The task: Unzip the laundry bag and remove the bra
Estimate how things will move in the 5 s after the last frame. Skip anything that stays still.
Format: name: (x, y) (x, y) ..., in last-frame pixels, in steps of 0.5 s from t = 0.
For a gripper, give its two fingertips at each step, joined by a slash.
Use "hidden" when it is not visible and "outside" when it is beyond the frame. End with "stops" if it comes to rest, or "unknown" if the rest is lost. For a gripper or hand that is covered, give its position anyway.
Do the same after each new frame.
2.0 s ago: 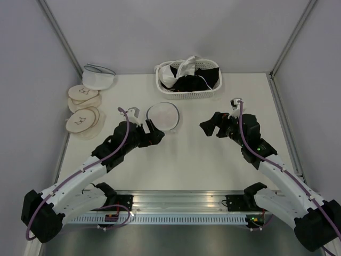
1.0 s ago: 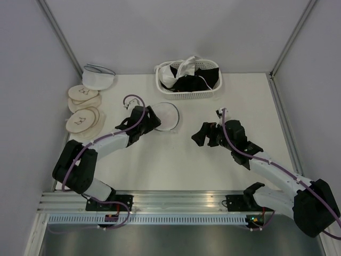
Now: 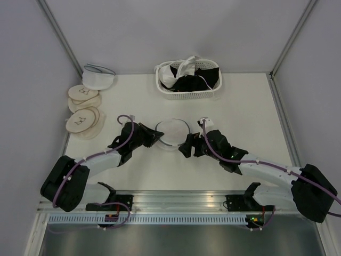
white mesh laundry bag: (173, 134) (174, 135) (173, 136) (173, 137) (173, 138) (172, 138) (172, 139) (172, 141) (173, 138) (183, 131) (184, 132)
pink bra: (173, 134) (174, 135) (173, 136) (173, 137) (173, 138) (172, 138) (172, 139) (172, 142) (173, 139) (183, 132) (184, 132)
robot's left gripper: (163, 133)/(163, 133) (165, 132)/(165, 132) (164, 135)/(164, 135) (163, 137)/(163, 137) (163, 137)/(163, 137) (163, 137)/(163, 137) (163, 137)/(163, 137) (161, 141)/(161, 141) (163, 132)/(163, 132) (175, 125)/(175, 125) (176, 127)/(176, 127)
robot's right gripper: (179, 148)/(192, 144) (175, 149)/(183, 147) (181, 143)/(182, 142) (191, 144)/(191, 144) (175, 153)/(183, 150) (175, 152)/(183, 149) (180, 149)/(180, 149) (192, 149)/(192, 149) (201, 148)/(201, 148) (201, 151)/(203, 151) (189, 150)/(198, 147)

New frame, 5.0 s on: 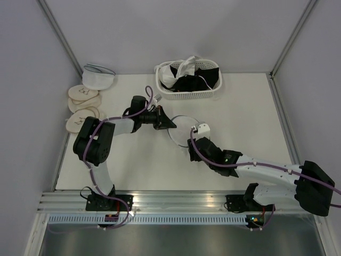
white mesh laundry bag: (184, 132) (184, 132) (185, 133) (183, 140) (181, 145) (183, 143) (185, 140) (187, 136) (186, 140) (186, 151) (186, 149)
pink bra: (184, 132) (184, 132) (185, 133) (183, 140) (181, 145) (183, 143) (185, 141) (186, 137) (186, 141) (186, 153) (185, 150)
robot's left gripper: (176, 127)/(176, 127) (176, 128)/(176, 128) (166, 122)/(172, 119) (164, 153)/(171, 149) (167, 154)/(174, 149) (173, 150)/(173, 150) (173, 145)/(173, 145) (176, 134)/(177, 134) (164, 135)/(172, 130) (168, 156)/(175, 151) (175, 149)/(175, 149)
robot's right gripper: (189, 150)/(198, 146) (194, 144)/(194, 144) (200, 143)/(200, 143) (184, 159)/(184, 159) (178, 163)/(178, 163) (178, 161)/(178, 161) (196, 155)/(196, 155) (204, 147)/(204, 147) (187, 155)/(187, 155) (175, 159)/(175, 159) (180, 162)/(180, 162)

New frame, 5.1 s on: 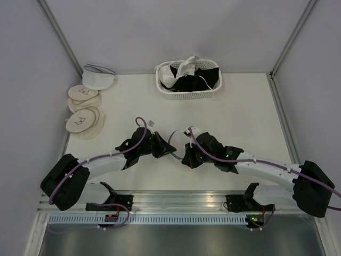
white mesh laundry bag: (185, 148) (184, 144) (190, 138) (192, 147) (190, 148) (186, 146) (184, 141) (187, 139) (189, 138) (191, 138) (192, 139)
pink bra: (185, 150) (184, 146) (188, 140) (191, 149) (189, 149) (184, 149) (181, 144) (185, 142) (188, 142) (189, 142) (191, 142)
robot's left gripper: (175, 149)/(175, 149) (174, 142)/(174, 142) (169, 128)/(176, 125) (171, 148)/(178, 144) (181, 148)/(182, 147) (177, 142)/(177, 142) (179, 140)/(179, 140) (182, 139)/(183, 139) (164, 130)/(173, 128) (167, 147)/(175, 142) (180, 144)/(180, 144)
robot's right gripper: (182, 162)/(182, 162) (204, 151)/(204, 151) (203, 149)/(203, 149) (183, 158)/(183, 158) (181, 159)/(181, 159) (188, 163)/(188, 163) (204, 152)/(204, 152) (211, 141)/(211, 141) (211, 139)/(225, 140) (201, 134)/(217, 133) (192, 132)/(207, 130)

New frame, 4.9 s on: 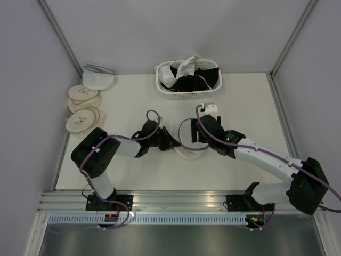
white mesh laundry bag: (192, 139) (193, 139) (192, 142) (198, 142) (202, 148) stops
pink bra: (191, 142) (192, 143) (191, 143) (186, 141) (188, 146) (189, 146) (190, 146) (192, 147) (198, 142) (212, 111) (204, 77)
robot's left gripper: (180, 144)/(180, 144) (182, 144)/(182, 144) (178, 147)/(178, 147) (172, 148)/(172, 148) (176, 151)/(176, 151) (175, 151)/(175, 151) (176, 152)/(176, 152) (176, 150)/(177, 150) (174, 151)/(177, 149) stops
robot's right gripper: (194, 133)/(209, 131) (178, 131)/(193, 128) (200, 129)/(216, 129) (218, 131)/(236, 134) (189, 140)/(202, 136) (187, 144)/(197, 140) (191, 143)/(191, 143) (195, 139)/(195, 139) (210, 131)/(210, 131) (227, 104)/(227, 104) (217, 66)/(217, 66)

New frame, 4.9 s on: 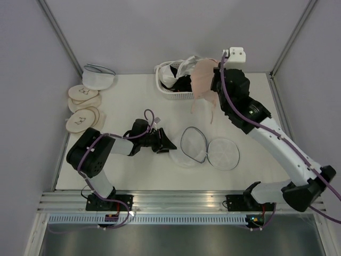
pink bra: (205, 81) (197, 48) (195, 67) (199, 65) (202, 67) stops
robot's left gripper: (173, 150)/(176, 148) (172, 151)/(176, 149) (172, 151)/(175, 149) (172, 152)/(175, 149) (167, 145)/(174, 142) (157, 143)/(166, 143) (151, 148)/(160, 148) (149, 150)/(159, 148) stops
robot's right gripper: (218, 71)/(218, 71) (208, 37)/(208, 37) (208, 61)/(208, 61) (212, 61)/(228, 65) (212, 101)/(231, 103) (225, 127)/(243, 130) (235, 151)/(248, 163) (235, 161)/(235, 162) (236, 141)/(236, 141) (229, 141)/(237, 146) (228, 156)/(232, 159)

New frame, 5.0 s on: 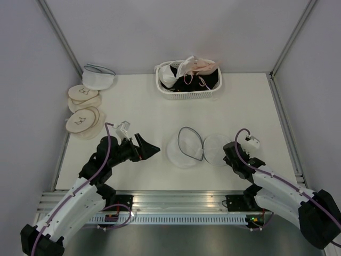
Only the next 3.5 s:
white mesh laundry bag: (200, 148) (200, 148) (200, 148) (200, 148) (188, 144) (179, 146) (175, 149) (176, 149)
robot's right gripper: (227, 156)/(232, 159) (229, 151)/(236, 156) (231, 157)/(235, 160) (231, 158)/(231, 158) (220, 138)/(220, 138) (177, 145)/(177, 145) (169, 151)/(177, 140) (195, 130)/(210, 124)

